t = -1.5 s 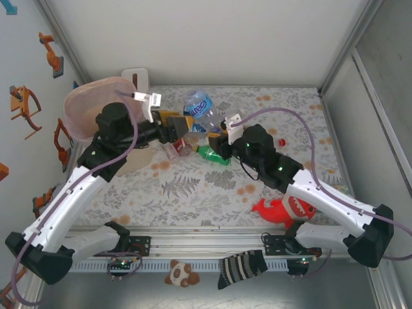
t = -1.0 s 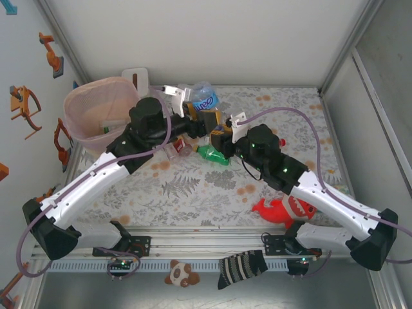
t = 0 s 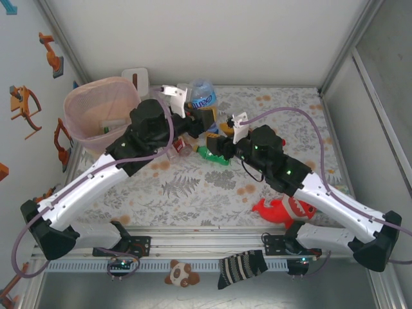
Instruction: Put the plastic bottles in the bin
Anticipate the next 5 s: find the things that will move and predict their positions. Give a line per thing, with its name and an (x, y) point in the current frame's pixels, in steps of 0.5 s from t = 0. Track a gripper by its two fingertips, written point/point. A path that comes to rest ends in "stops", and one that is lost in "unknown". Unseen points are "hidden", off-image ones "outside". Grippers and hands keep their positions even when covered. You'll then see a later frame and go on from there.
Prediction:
clear bottle with large blue label: (205, 107) hidden hidden hidden hidden hidden hidden (113, 120) hidden hidden (114, 121)
beige bin with pink liner: (109, 125) (110, 125) (111, 125) (112, 125) (112, 125) (112, 125) (117, 122) (120, 119) stops
robot's left gripper: (206, 103)/(215, 108) (147, 79)/(160, 82) (89, 96)/(104, 94) (82, 119)/(97, 116) (93, 130)/(108, 125) (112, 112)/(124, 106) (134, 105)/(144, 101) (141, 103)/(151, 101) (133, 99)/(147, 98) (173, 110)/(188, 112) (176, 128)/(191, 129)
robot's right gripper: (207, 134)/(220, 127) (216, 137)/(230, 129) (217, 138)/(230, 130) (218, 138)/(232, 130) (217, 138)/(231, 130) (218, 139)/(231, 131) (222, 139)/(236, 132) (221, 141)/(235, 134) (218, 139)/(232, 134) (229, 137)/(243, 134) (238, 137)/(252, 136)

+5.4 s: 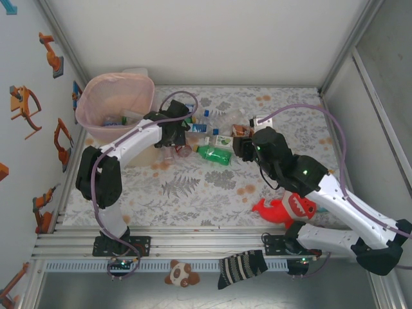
clear bottle with white cap: (167, 146) (169, 146) (171, 146) (171, 144) (172, 135) (166, 111) (156, 80) (120, 91) (118, 108) (120, 117) (121, 120)
robot's left gripper: (164, 140)/(179, 140) (164, 144)/(177, 144) (164, 147)/(176, 146) (167, 147)/(176, 146) (167, 132)/(176, 132) (174, 106)/(182, 106) (149, 83)/(159, 83) (114, 93)/(123, 91) (116, 113)/(125, 113) (120, 129)/(128, 128) (120, 131)/(132, 130)

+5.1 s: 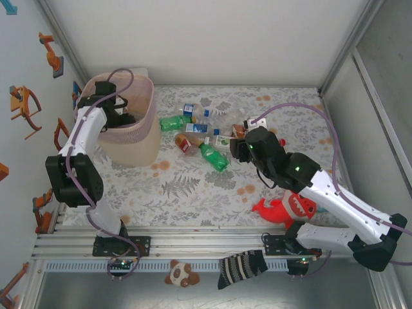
green bottle with yellow cap: (214, 156) (214, 156) (214, 156) (214, 156) (213, 157) (212, 157) (212, 158) (214, 155) (214, 140) (217, 126) (212, 131)
robot's left gripper: (118, 130)/(132, 129) (108, 119)/(124, 118) (112, 113)/(126, 112) (113, 114)/(129, 114) (113, 114)/(128, 114) (111, 114)/(126, 114) (111, 114)/(126, 114) (111, 114)/(126, 113) (110, 100)/(128, 103) (155, 99)/(168, 110) (198, 113)/(202, 134)
robot's right gripper: (235, 140)/(249, 138) (234, 140)/(249, 138) (224, 143)/(238, 141) (215, 155)/(228, 150) (208, 159)/(222, 151) (210, 166)/(223, 157) (213, 170)/(224, 163) (216, 170)/(227, 164) (214, 160)/(226, 154) (210, 144)/(221, 137) (205, 153)/(209, 141)

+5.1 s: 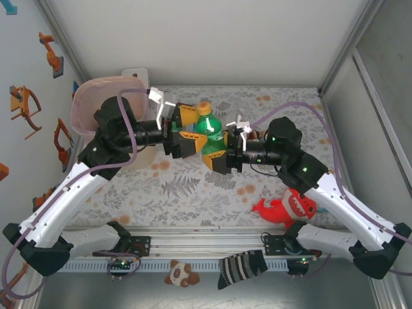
green bottle with yellow cap: (210, 133) (209, 135) (207, 136) (206, 137) (195, 132) (160, 104) (137, 110) (114, 116) (101, 120) (102, 124) (110, 123)
robot's left gripper: (203, 117)/(205, 140) (216, 131)/(211, 156) (218, 136)/(213, 156) (217, 137)/(212, 156) (208, 129)/(207, 148) (152, 89)/(166, 100) (105, 86)/(121, 89) (95, 105)/(110, 106) (97, 120)/(111, 121) (99, 124)/(114, 124) (101, 121)/(120, 120)
robot's right gripper: (203, 157)/(207, 144) (202, 165)/(202, 148) (201, 167)/(200, 151) (201, 167)/(201, 150) (216, 168)/(218, 148) (215, 163)/(222, 145) (214, 161)/(221, 143) stops

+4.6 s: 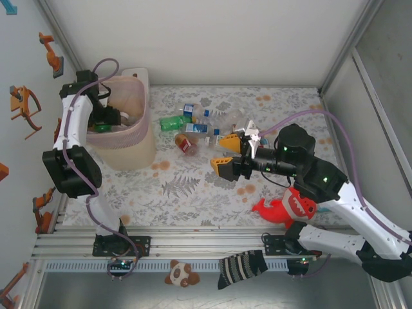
green bottle with yellow cap: (102, 124) (112, 123) (122, 122) (122, 122) (123, 123) (124, 123) (127, 125) (129, 127) stops
clear bottle with red cap: (265, 145) (265, 145) (265, 145) (265, 145) (265, 145) (265, 145) (265, 145) (265, 145) (265, 145) (265, 144) (272, 140)
robot's left gripper: (100, 124)/(116, 124) (101, 118)/(120, 117) (110, 114)/(124, 112) (125, 121)/(131, 120) (131, 124)/(136, 123) (122, 115)/(130, 114) (119, 117)/(129, 117) (118, 116)/(128, 116) (115, 116)/(128, 117) (113, 114)/(126, 116) (110, 113)/(125, 115)
robot's right gripper: (212, 161)/(220, 144) (212, 161)/(220, 144) (213, 156)/(222, 140) (218, 148)/(230, 137) (226, 138)/(240, 132) (249, 124)/(263, 129) (259, 131)/(274, 148) (257, 135)/(269, 152) (253, 139)/(262, 155) (253, 145)/(259, 158) (265, 147)/(271, 158)

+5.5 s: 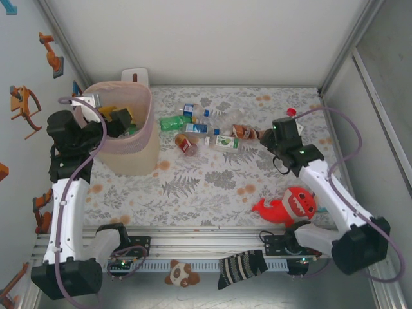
clear bottle with red cap: (282, 131) (254, 118) (227, 124) (213, 125) (208, 125) (200, 122) (191, 118) (155, 114) (120, 110) (100, 112) (105, 122)
robot's left gripper: (116, 107)/(130, 109) (147, 96)/(157, 104) (186, 104)/(190, 119) (209, 119)/(208, 145) (214, 126)/(212, 145) (212, 127)/(210, 145) (192, 113)/(197, 129) (130, 84)/(145, 91) (95, 89)/(112, 92) (92, 110)/(106, 112) (98, 131)/(111, 132)
robot's right gripper: (267, 137)/(278, 144) (242, 132)/(252, 131) (218, 143)/(223, 131) (203, 149)/(204, 133) (199, 151)/(200, 134) (199, 154)/(199, 133) (209, 158)/(213, 137) (211, 160)/(216, 139) stops

